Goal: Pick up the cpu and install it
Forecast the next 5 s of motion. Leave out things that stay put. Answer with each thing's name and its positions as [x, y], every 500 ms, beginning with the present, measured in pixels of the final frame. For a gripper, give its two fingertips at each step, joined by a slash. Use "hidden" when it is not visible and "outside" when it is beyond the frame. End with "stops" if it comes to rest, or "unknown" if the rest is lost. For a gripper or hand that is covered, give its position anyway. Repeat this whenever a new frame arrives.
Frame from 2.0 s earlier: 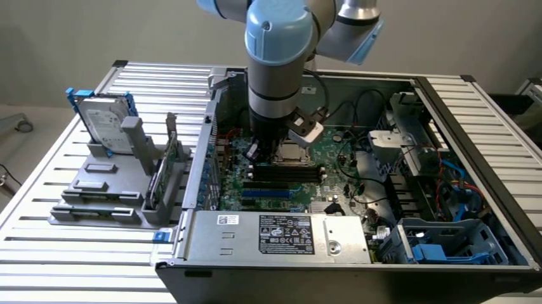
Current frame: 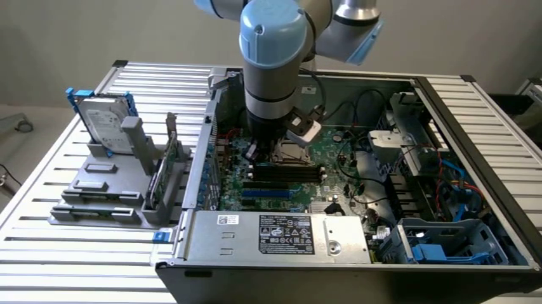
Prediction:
gripper: [268, 160]/[269, 159] [269, 155]/[269, 155] [269, 148]/[269, 147] [269, 141]/[270, 141] [270, 144]/[270, 143] [275, 147]/[275, 147] [279, 149]/[279, 149] [278, 152]/[279, 152] [277, 153]/[277, 153] [273, 155]/[273, 154] [273, 157]/[273, 157]

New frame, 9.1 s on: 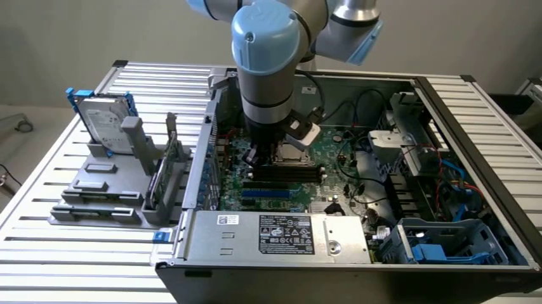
gripper: [270, 161]/[270, 161] [270, 161]/[270, 161] [270, 161]/[270, 161] [270, 161]/[270, 161] [269, 162]/[270, 162] [269, 162]/[270, 162] [269, 160]/[269, 160] [269, 158]/[269, 157] [269, 153]/[269, 153] [267, 145]/[267, 145] [266, 139]/[266, 138]

